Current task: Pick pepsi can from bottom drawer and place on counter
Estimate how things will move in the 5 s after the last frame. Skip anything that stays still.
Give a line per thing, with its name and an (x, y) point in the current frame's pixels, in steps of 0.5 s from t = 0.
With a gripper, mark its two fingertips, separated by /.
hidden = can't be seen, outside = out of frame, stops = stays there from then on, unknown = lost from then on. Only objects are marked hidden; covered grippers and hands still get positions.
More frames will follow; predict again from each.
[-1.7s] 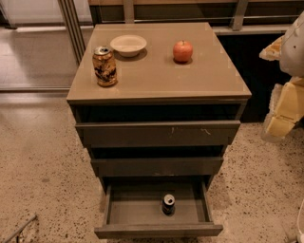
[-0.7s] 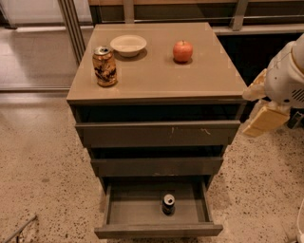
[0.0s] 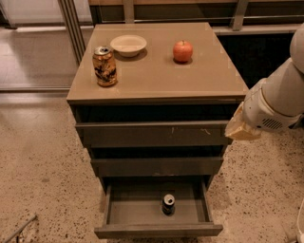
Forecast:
robot gripper: (226, 131)/(226, 136) (226, 132)/(226, 136) (223, 153)/(223, 157) (218, 177)/(218, 180) (211, 188)/(211, 192) (203, 199)/(203, 203) (201, 204)/(201, 207) (198, 205)/(199, 208) (191, 204)/(192, 207) (190, 202)/(190, 205) (188, 201)/(188, 203)

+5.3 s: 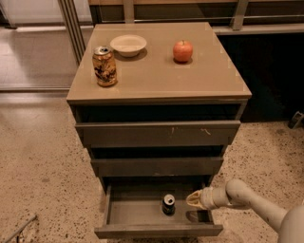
blue Pepsi can: (169, 205) (169, 205) (169, 205) (169, 205) (169, 205) (169, 205) (169, 205) (169, 203) (172, 204) (175, 198) (178, 192)
robot gripper: (187, 199)/(187, 202) (184, 194)/(185, 206) (183, 184)/(183, 218) (178, 184)/(179, 218) (174, 185)/(175, 217) (170, 188)/(171, 215) (166, 191)/(167, 213) (167, 192)/(166, 210) (169, 193)/(169, 211) (172, 186)/(171, 206) (175, 180)/(174, 201)

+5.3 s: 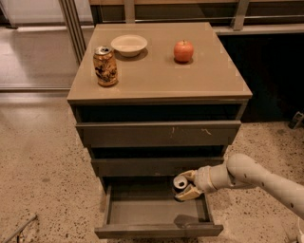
blue Pepsi can: (180, 188) (180, 187) (181, 178) (181, 165) (180, 150) (182, 141) (188, 122) (193, 106) (194, 98) (196, 82) (195, 66)
robot gripper: (177, 176)/(175, 197) (177, 175)/(175, 196) (177, 165)/(176, 188) (177, 150)/(176, 176) (174, 134)/(173, 163) (178, 125)/(175, 153) (185, 105)/(180, 132) (191, 89)/(185, 113) (192, 81)/(185, 104) (193, 67)/(187, 87) (193, 52)/(186, 71)

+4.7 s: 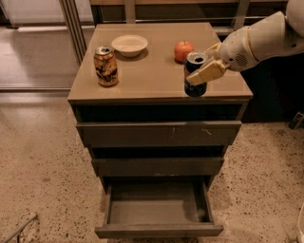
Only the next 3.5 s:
blue Pepsi can: (196, 74) (195, 62) (195, 59) (195, 62) (196, 65) stops
robot gripper: (194, 59)/(187, 79) (193, 48)/(186, 66) (193, 46)/(186, 63) (194, 49)/(186, 65) (194, 52)/(187, 67) (194, 54)/(187, 69) stops

